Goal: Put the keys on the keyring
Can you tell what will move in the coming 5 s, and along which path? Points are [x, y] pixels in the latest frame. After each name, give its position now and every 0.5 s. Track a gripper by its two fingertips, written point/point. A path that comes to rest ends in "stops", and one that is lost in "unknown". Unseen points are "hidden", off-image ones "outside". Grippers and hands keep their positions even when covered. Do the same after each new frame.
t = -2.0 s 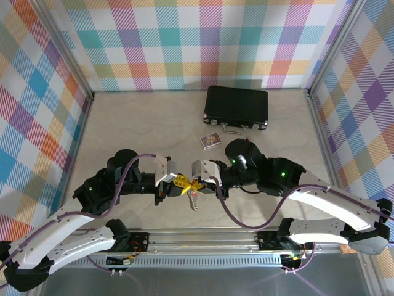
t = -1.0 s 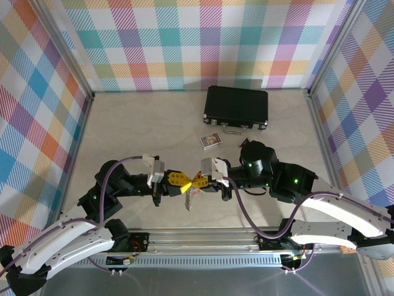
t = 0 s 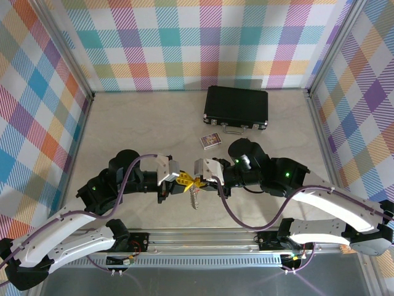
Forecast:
red-headed key: [197, 189] [197, 188] [197, 186] [197, 185] [198, 180] [196, 180] stops
robot's right gripper: [195, 183]/[195, 183] [193, 184]/[193, 179] [197, 182]/[197, 175] [198, 182]/[199, 172] [196, 178]/[196, 178] [195, 180]/[195, 180] [195, 184]/[195, 184] [193, 187]/[193, 184] [193, 185]/[193, 181] [193, 182]/[193, 182] [191, 184]/[191, 184]

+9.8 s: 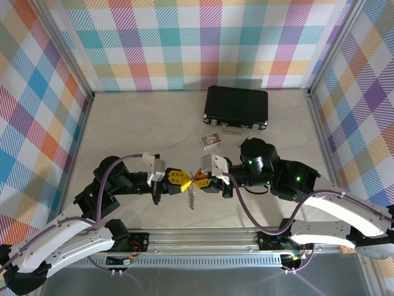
red-headed key: [196, 181] [196, 179] [198, 179] [196, 181] [195, 183] [195, 184] [195, 185] [196, 186] stops

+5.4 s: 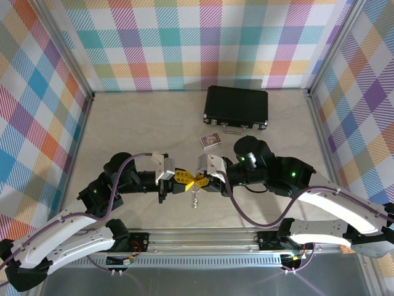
metal plate with keyrings: [195, 191] [196, 191] [194, 191] [194, 191] [194, 191] [194, 191] [192, 190] [186, 193] [186, 191] [193, 190] [200, 190]

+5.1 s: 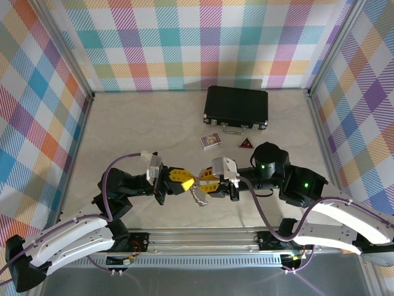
metal plate with keyrings: [201, 189] [193, 191] [189, 194] [194, 197] [196, 196] [194, 196] [192, 195] [189, 191] [187, 189] [189, 188] [191, 188]
robot's right gripper: [200, 188]/[200, 180] [197, 185]/[197, 179] [197, 181]/[197, 181] [195, 186]/[195, 186] [194, 186]/[194, 180] [193, 182]/[193, 181] [192, 179]/[192, 179] [193, 182]/[193, 182] [195, 184]/[195, 176] [195, 179]/[195, 178] [194, 181]/[194, 179]

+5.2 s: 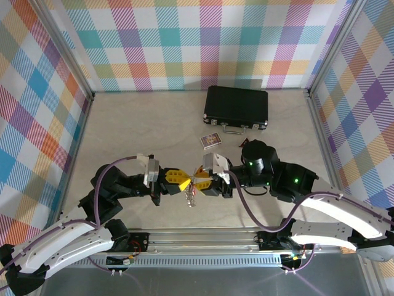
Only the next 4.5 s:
metal plate with keyrings: [192, 188] [193, 189] [191, 189] [186, 192] [187, 196] [191, 195] [193, 195] [194, 192] [192, 188] [190, 184]
red-headed key: [193, 191] [195, 185] [195, 184] [196, 182] [197, 181] [198, 181] [199, 180] [199, 178] [199, 175] [198, 173]
robot's right gripper: [195, 186]/[195, 177] [197, 190]/[197, 182] [193, 190]/[193, 182] [191, 190]/[191, 182] [192, 184]/[192, 184] [194, 183]/[194, 182] [195, 182]/[195, 182] [196, 181]/[196, 181] [196, 179]/[196, 179] [198, 173]/[198, 172]

